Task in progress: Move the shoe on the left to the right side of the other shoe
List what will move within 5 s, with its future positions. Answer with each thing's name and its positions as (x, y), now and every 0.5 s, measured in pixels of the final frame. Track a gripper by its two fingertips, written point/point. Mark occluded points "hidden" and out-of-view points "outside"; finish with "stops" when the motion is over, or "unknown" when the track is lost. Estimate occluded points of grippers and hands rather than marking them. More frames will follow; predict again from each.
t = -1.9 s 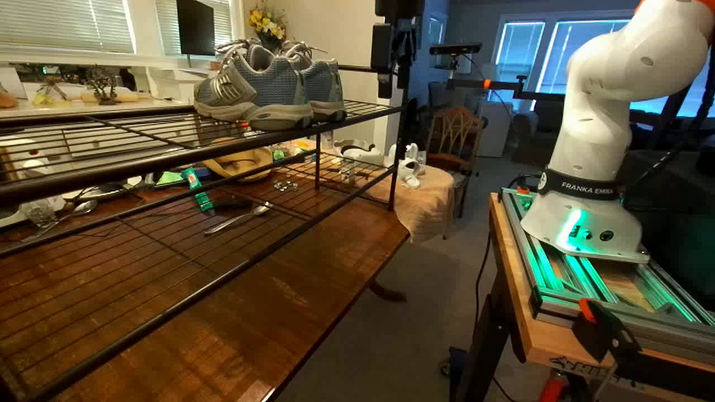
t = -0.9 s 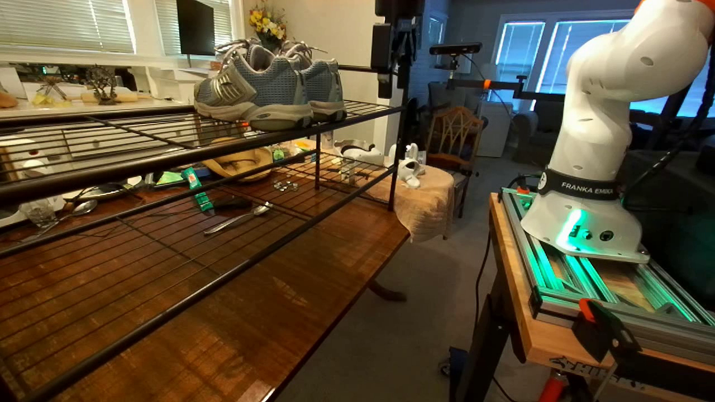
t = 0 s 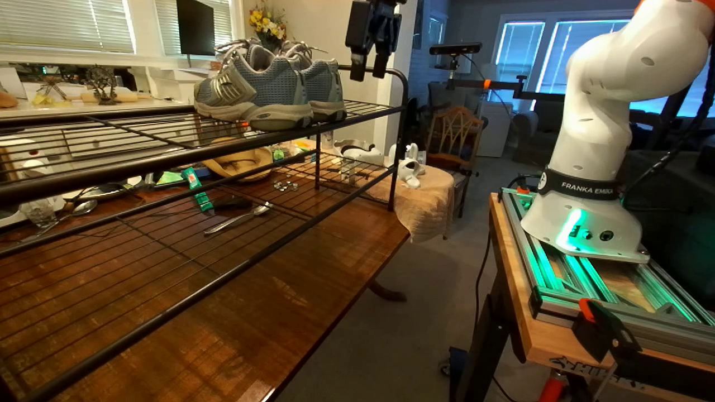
gray and blue sneaker: (255, 92) (255, 92) (255, 92) (255, 92) (255, 92) (255, 92) (255, 92) (253, 91) (252, 86) (253, 79) (248, 61)
gripper: (376, 78)/(357, 82) (352, 65)/(332, 65) (330, 49)/(309, 45) (316, 51)/(294, 47) (299, 59)/(277, 56) (283, 69)/(259, 68) (270, 79)/(255, 80) (263, 83)/(261, 83) (264, 77)/(261, 77) (263, 66)/(261, 65) (258, 46)/(256, 46)

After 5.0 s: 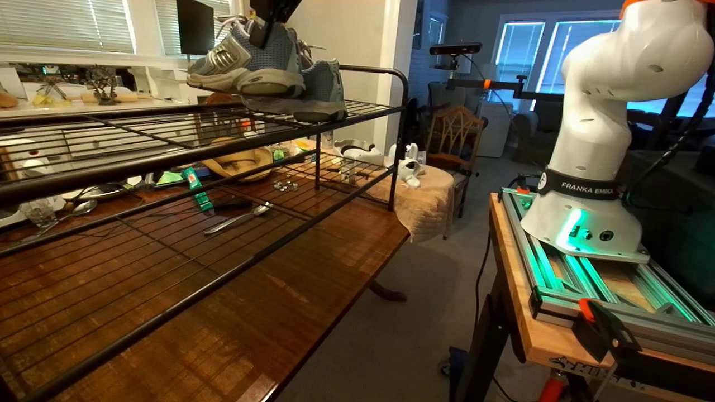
gray and blue sneaker: (248, 61) (234, 39) (221, 15) (235, 5) (263, 8) (294, 14) (324, 19) (343, 35) (347, 53) stops
gripper: (258, 46)/(256, 46) (245, 21)/(243, 21) outside outside outside outside outside (348, 20)/(347, 19) (347, 39)/(346, 39) (349, 47)/(348, 47) (349, 48)/(349, 48)

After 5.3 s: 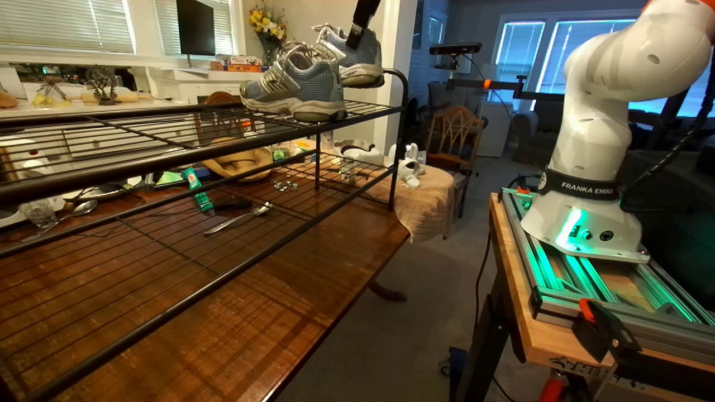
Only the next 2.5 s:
gray and blue sneaker: (349, 59) (351, 67) (353, 75) (354, 83) stops
gripper: (351, 48)/(350, 48) (357, 58)/(357, 58) (362, 71)/(362, 71) (359, 73)/(359, 73) (356, 60)/(350, 62) (363, 21)/(345, 19)

